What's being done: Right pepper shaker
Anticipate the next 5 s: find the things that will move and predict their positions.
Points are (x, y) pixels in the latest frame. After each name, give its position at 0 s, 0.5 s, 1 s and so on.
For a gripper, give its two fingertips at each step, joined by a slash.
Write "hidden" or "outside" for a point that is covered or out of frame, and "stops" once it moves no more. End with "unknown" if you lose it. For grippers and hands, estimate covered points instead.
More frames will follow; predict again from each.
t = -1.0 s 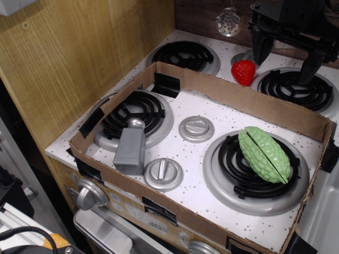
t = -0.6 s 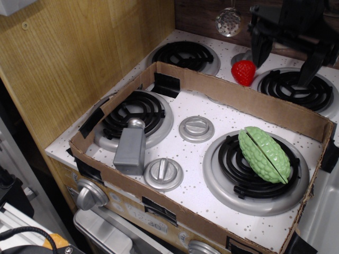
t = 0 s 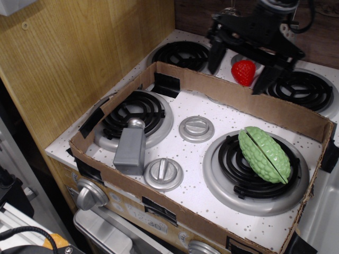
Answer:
gray pepper shaker with silver cap: (131, 148) (131, 148) (131, 148) (131, 148) (131, 148) (131, 148) (130, 148) (133, 140) (147, 110) hidden hidden
black robot gripper: (212, 74)/(256, 94) (161, 90)/(207, 105) (133, 102)/(178, 108) (114, 127)/(159, 130) (107, 142)/(150, 142) (110, 138)/(149, 136) (115, 139)/(145, 139) (119, 132)/(149, 132) (132, 101)/(162, 101) (140, 84)/(170, 84) (139, 78)/(168, 77)

